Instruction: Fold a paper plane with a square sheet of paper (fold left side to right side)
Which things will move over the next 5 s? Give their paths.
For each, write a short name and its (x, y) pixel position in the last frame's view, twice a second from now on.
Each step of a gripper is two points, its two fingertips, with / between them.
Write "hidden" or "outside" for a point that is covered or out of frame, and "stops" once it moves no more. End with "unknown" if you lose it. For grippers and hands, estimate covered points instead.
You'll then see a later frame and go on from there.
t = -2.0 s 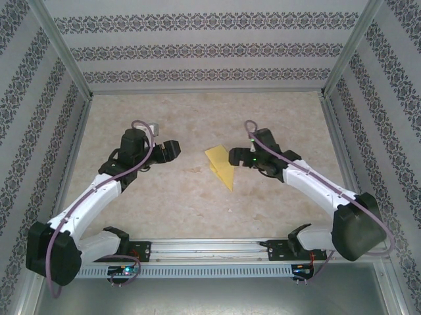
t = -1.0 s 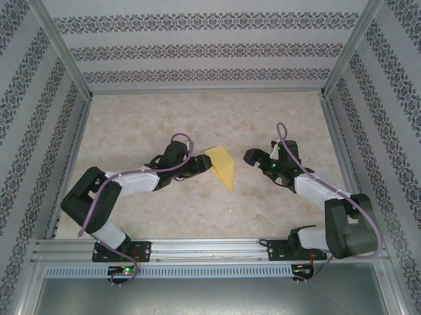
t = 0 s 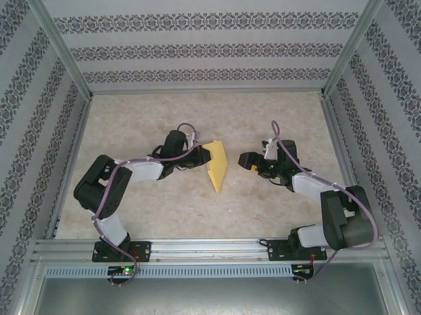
yellow folded paper: (216, 163) (213, 170) (212, 174) (213, 176) (215, 176) (216, 177) (217, 177) (219, 177) (221, 178) stops
robot's left gripper: (212, 157)/(212, 156) (209, 163)/(210, 163) (207, 166)/(207, 166) (203, 169)/(207, 168) (197, 171)/(204, 174) (215, 186)/(224, 194) (212, 187)/(220, 196) (211, 188)/(216, 193) (213, 190)/(213, 190) (216, 192)/(216, 192) (222, 189)/(222, 189)
robot's right gripper: (237, 160)/(248, 166) (216, 168)/(223, 170) (215, 164)/(219, 164) (218, 162)/(218, 162) (224, 165)/(224, 165) (226, 166)/(226, 166) (226, 166)/(226, 166) (226, 165)/(226, 165) (227, 166)/(231, 168) (248, 162)/(255, 166) (241, 167)/(248, 170)

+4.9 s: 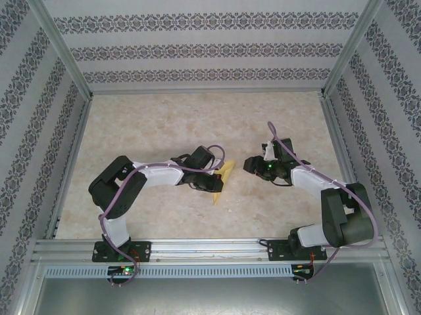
robot's left gripper: (221, 189)/(221, 189) (223, 187)/(223, 187) (223, 185)/(223, 185) (223, 184)/(223, 184) (223, 185)/(223, 185) (222, 185)/(223, 185) (217, 182)/(220, 180) (219, 178)/(221, 177) (218, 179)/(218, 179) stops
robot's right gripper: (244, 167)/(251, 171) (232, 167)/(239, 171) (228, 169)/(234, 172) (225, 172)/(230, 175) (224, 170)/(229, 173) stops

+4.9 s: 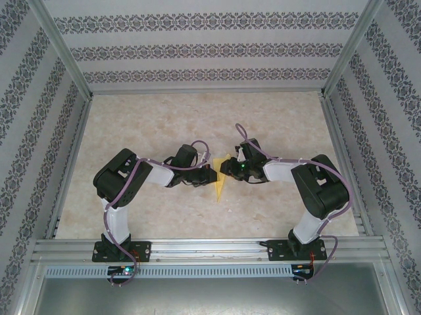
robot's left gripper: (218, 179)/(218, 179) (218, 179)/(218, 179) (218, 179)/(218, 179) (218, 179)/(218, 179) (218, 180)/(219, 179) (218, 179)/(219, 179) (208, 170)/(211, 170) (222, 182)/(223, 181) (221, 185)/(222, 184) (219, 186)/(220, 186) (219, 187)/(220, 187)

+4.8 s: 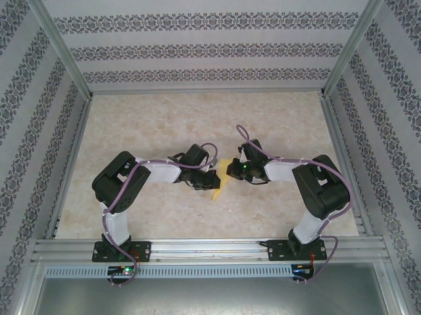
robot's right gripper: (228, 173)/(228, 173) (228, 172)/(228, 172) (226, 178)/(226, 178) (223, 178)/(223, 178) (225, 178)/(225, 178) (230, 173)/(230, 173) (237, 167)/(237, 167) (242, 162)/(242, 162) (247, 156)/(247, 156) (229, 167)/(229, 167) (228, 174)/(228, 174)

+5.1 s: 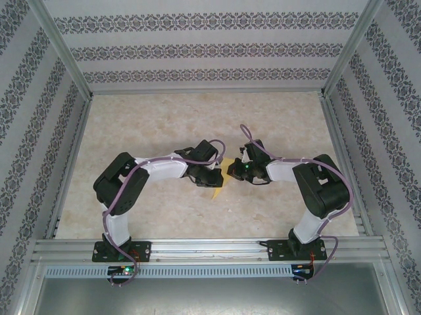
robot's left gripper: (219, 186)/(221, 186) (224, 187)/(225, 187) (221, 189)/(221, 189) (220, 192)/(221, 192) (220, 192)/(220, 192) (219, 194)/(219, 194) (216, 197)/(216, 197) (212, 201)/(212, 201) (217, 189)/(217, 189) stops
robot's right gripper: (228, 174)/(228, 174) (227, 173)/(227, 173) (227, 173)/(227, 173) (227, 173)/(227, 173) (227, 173)/(227, 173) (227, 173)/(227, 173) (227, 173)/(227, 173) (227, 173)/(227, 173) (227, 173)/(227, 173) (226, 173)/(226, 173) (230, 165)/(230, 165)

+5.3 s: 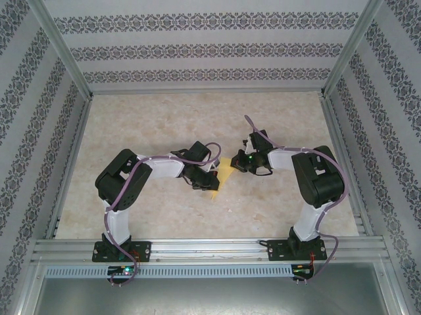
robot's left gripper: (217, 190)/(217, 190) (225, 179)/(225, 179) (225, 182)/(225, 182) (222, 186)/(222, 186) (213, 194)/(213, 194) (219, 185)/(219, 185) (218, 192)/(218, 192) (211, 202)/(211, 202) (207, 185)/(207, 185) (184, 160)/(192, 163) (166, 157)/(184, 165)
robot's right gripper: (231, 166)/(231, 166) (232, 166)/(232, 166) (231, 166)/(231, 166) (231, 166)/(231, 166) (232, 166)/(232, 166) (232, 166)/(232, 166) (232, 166)/(232, 166) (232, 166)/(232, 166) (232, 159)/(235, 160) (228, 153)/(247, 155) (217, 157)/(236, 159)

